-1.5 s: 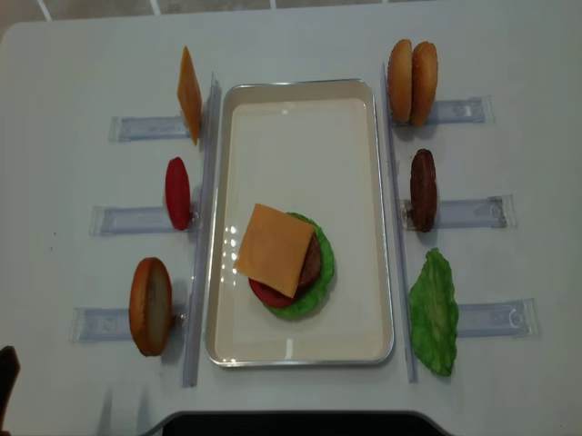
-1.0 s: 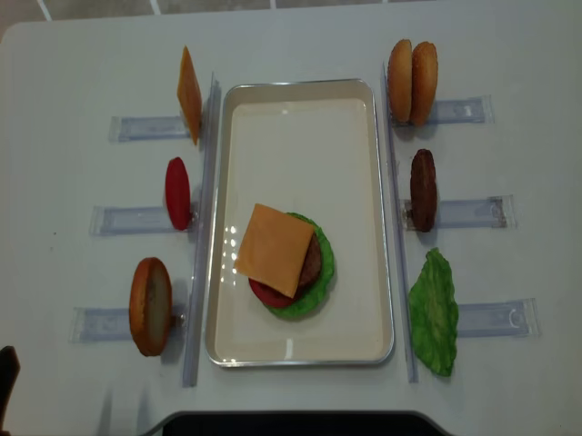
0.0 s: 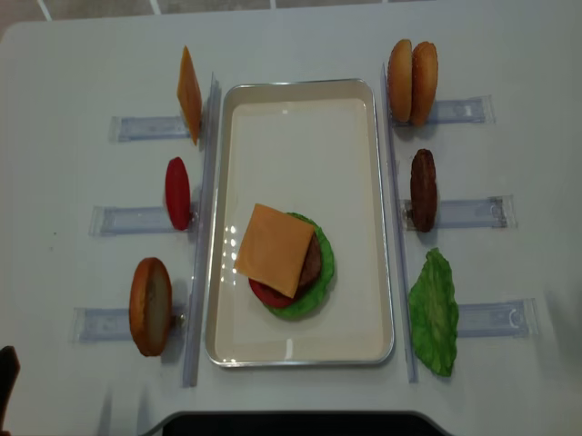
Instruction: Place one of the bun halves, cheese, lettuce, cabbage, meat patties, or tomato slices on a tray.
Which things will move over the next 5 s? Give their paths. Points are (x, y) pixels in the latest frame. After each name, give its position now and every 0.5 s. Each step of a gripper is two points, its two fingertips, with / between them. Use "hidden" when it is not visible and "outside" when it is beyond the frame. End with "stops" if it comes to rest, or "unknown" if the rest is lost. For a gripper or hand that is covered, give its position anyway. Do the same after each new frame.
right gripper: outside outside (539, 26)/(578, 21) (536, 23)/(576, 19) (529, 18)/(573, 15) (524, 15)/(571, 13) (499, 18)/(545, 15) (415, 28)/(456, 23) (387, 58)/(426, 52) (383, 66)/(425, 58) (382, 69)/(424, 61)

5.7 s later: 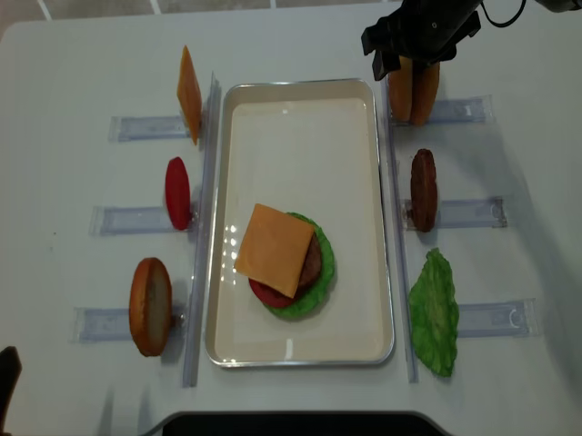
sesame top bun half: (400, 81) (400, 81) (399, 80) (402, 78) (413, 73) (424, 69) (462, 166) (456, 222) (380, 218) (316, 209) (285, 233)
right gripper: (377, 80)/(419, 73) (379, 80)/(416, 74) (389, 78)/(411, 74) (392, 77)/(415, 72) (401, 69)/(427, 65) (411, 62)/(439, 59) (450, 154)/(471, 158) (448, 210)/(465, 217) (380, 205)/(397, 212) (323, 195)/(339, 203) (290, 219)/(306, 226)

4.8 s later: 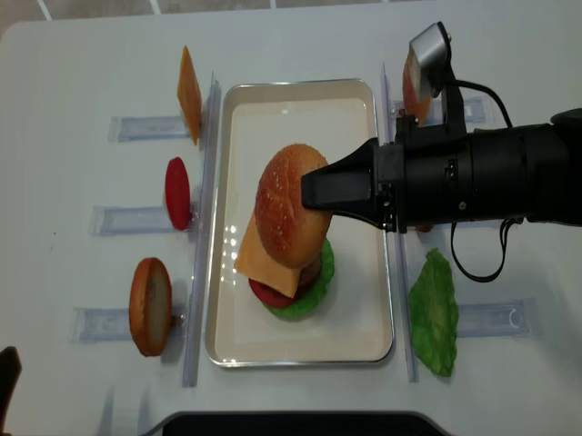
sesame top bun half: (293, 206) (280, 250) (277, 257) (275, 256) (274, 255) (272, 256) (266, 264) (255, 265) (265, 246) (276, 239) (277, 241)
right gripper: (303, 191)/(318, 200) (282, 237)/(298, 242) (278, 244)/(294, 249) (275, 243)/(291, 248) (273, 242)/(289, 247) (270, 244)/(286, 249) (266, 251)/(282, 256) (258, 251)/(275, 256) (267, 233)/(283, 239) (277, 227)/(292, 233) (279, 231)/(294, 236)

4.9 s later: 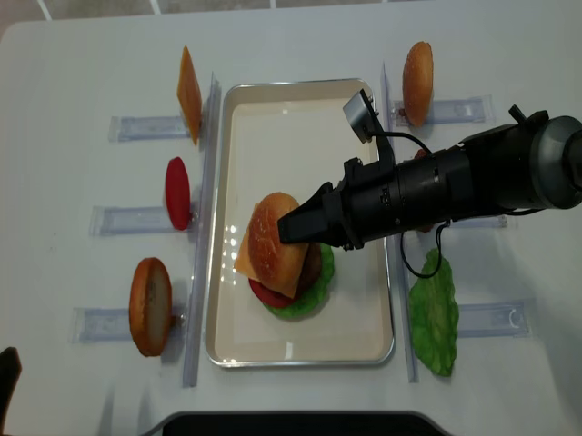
sesame top bun half: (277, 241) (277, 242) (279, 242) (279, 243) (281, 241) (286, 237) (289, 238) stops
right gripper: (279, 230)/(294, 235) (278, 233)/(293, 238) (279, 233)/(294, 238) (279, 231)/(295, 239) (280, 226)/(299, 237) (283, 218)/(304, 233) (288, 214)/(309, 230) (307, 205)/(328, 222) (390, 190)/(408, 208) (556, 162)/(565, 183) outside

